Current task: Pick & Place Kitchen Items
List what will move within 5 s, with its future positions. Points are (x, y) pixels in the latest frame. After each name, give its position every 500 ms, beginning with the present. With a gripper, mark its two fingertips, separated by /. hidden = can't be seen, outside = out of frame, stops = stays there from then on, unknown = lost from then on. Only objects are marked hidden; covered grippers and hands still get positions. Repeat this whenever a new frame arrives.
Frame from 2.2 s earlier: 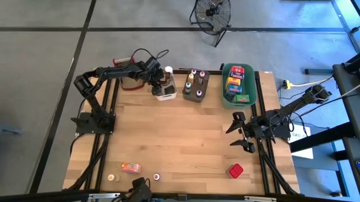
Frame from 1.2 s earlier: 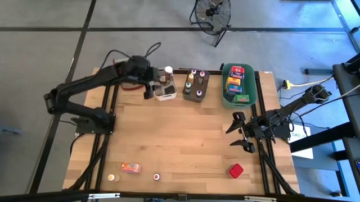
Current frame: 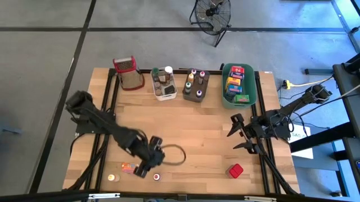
robot's left gripper: (159, 157)/(155, 166) (156, 158)/(153, 167) (160, 157)/(155, 168) (158, 160)/(154, 172) (158, 168)/(154, 180) (160, 171)/(156, 182) (161, 171)/(156, 182) (160, 174)/(157, 181) (162, 167)/(159, 172) (182, 124)/(180, 129) (189, 86)/(190, 90)

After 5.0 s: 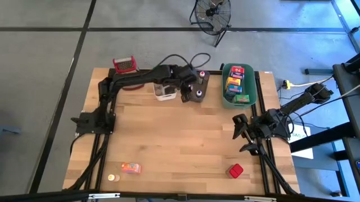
robot's left gripper: (189, 86)/(190, 90) (189, 86)/(191, 90) (188, 86)/(190, 90) (186, 87)/(188, 91) (184, 87)/(188, 90) (186, 86)/(190, 90) (185, 89)/(189, 92) (185, 89)/(189, 93) (185, 87)/(190, 92) (174, 85)/(178, 91) (177, 95)/(180, 103)
robot's right gripper: (240, 152)/(233, 140) (239, 152)/(233, 140) (233, 148)/(229, 136) stops

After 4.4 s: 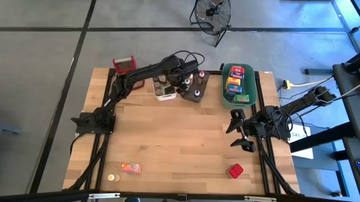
robot's left gripper: (175, 84)/(180, 90) (177, 94)/(180, 101) (178, 94)/(181, 103) (177, 92)/(181, 104) (178, 113)/(181, 126) (167, 154)/(164, 169) (150, 175)/(145, 192) (147, 177)/(142, 194) (140, 172)/(136, 189) (127, 159)/(125, 175) (129, 160)/(126, 175)

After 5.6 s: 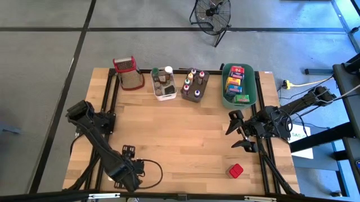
robot's left gripper: (129, 160)/(126, 175) (130, 160)/(127, 174) (130, 160)/(127, 173) (130, 161)/(128, 171) (128, 157)/(127, 163) (131, 154)/(130, 160) (153, 139)/(153, 145) (173, 132)/(173, 138) stops
robot's right gripper: (232, 147)/(226, 135) (232, 147)/(226, 135) (232, 147)/(226, 135) (231, 147)/(226, 135) (225, 144)/(221, 131) (220, 140)/(216, 126) (209, 140)/(207, 124) (190, 136)/(191, 120) (182, 140)/(182, 125) (184, 138)/(186, 123) (185, 140)/(186, 125)

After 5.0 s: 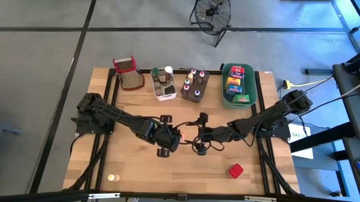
orange box: (177, 137) (181, 135) (184, 135) (186, 135) (191, 131) (202, 121) (214, 112) (233, 93) (254, 76) stops
robot's left gripper: (173, 133)/(173, 139) (177, 131)/(176, 137) (180, 131)/(179, 138) (180, 131)/(179, 138) (180, 130)/(180, 140) (178, 120)/(177, 132) (158, 116)/(160, 128) (154, 117)/(156, 129) (154, 116)/(156, 128) stops
robot's right gripper: (185, 140)/(186, 125) (182, 141)/(184, 125) (183, 142)/(183, 127) (183, 139)/(183, 129) (183, 137)/(183, 131) (184, 135)/(184, 130) (203, 125)/(204, 120) (233, 96)/(236, 93) (250, 82)/(254, 80) (251, 80)/(256, 80) (247, 80)/(252, 79)

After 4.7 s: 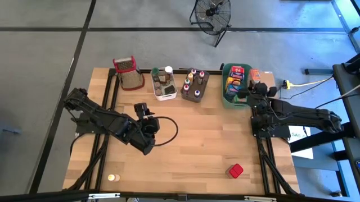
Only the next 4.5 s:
orange box: (254, 77) (251, 77) (247, 81) (248, 84) (248, 87) stops
robot's left gripper: (154, 114)/(157, 126) (154, 114)/(156, 126) (154, 115)/(156, 126) (155, 117)/(157, 128) (155, 121)/(156, 133) (161, 134)/(161, 146) (167, 145)/(166, 157) stops
robot's right gripper: (251, 81)/(255, 80) (246, 81)/(251, 80) (243, 81)/(250, 80) (241, 79)/(251, 77) (227, 86)/(236, 78) (233, 143)/(227, 132) (242, 159)/(234, 149) (234, 176)/(224, 167) (240, 180)/(232, 169) (236, 185)/(229, 174)

